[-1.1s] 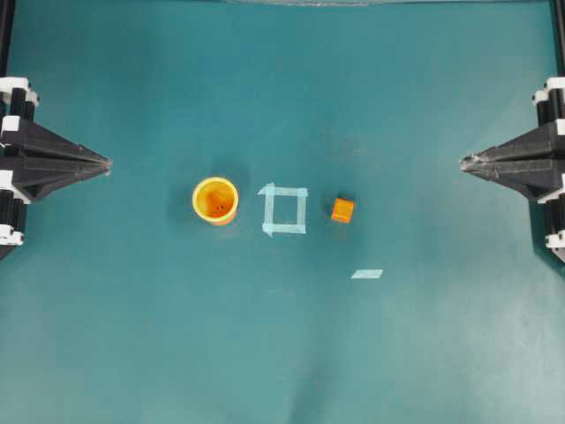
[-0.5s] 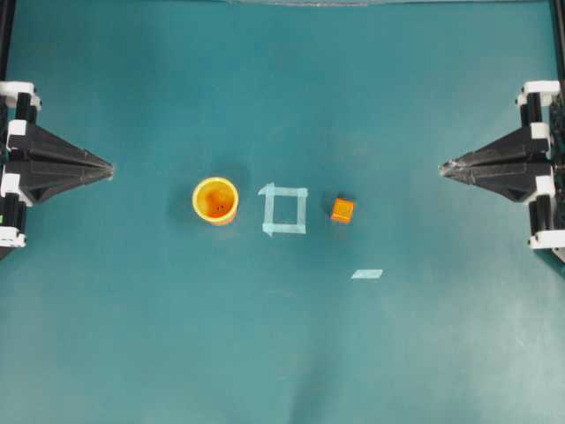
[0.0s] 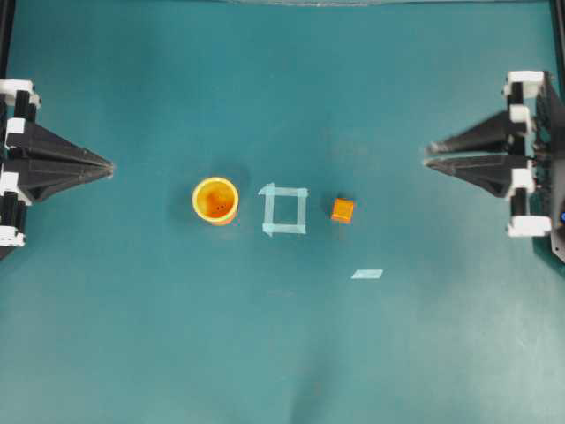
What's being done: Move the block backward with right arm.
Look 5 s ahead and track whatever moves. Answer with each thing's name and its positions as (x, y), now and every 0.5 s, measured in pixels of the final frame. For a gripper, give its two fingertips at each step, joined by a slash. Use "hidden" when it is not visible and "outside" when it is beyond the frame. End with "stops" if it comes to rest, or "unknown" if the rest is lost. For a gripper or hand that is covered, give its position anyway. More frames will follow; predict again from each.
orange block: (343, 210) (343, 210) (343, 210) (343, 210) (343, 210) (344, 210) (347, 207) (360, 192) (356, 140) (354, 71) hidden
right gripper: (427, 148)/(424, 163) (380, 153)/(378, 180) (350, 167)/(347, 200) (341, 177)/(337, 209) (335, 188)/(329, 218) (338, 193)/(332, 220) (343, 193)/(338, 218) (357, 179)/(350, 204) (357, 126)/(347, 151) (358, 59)/(345, 82) outside

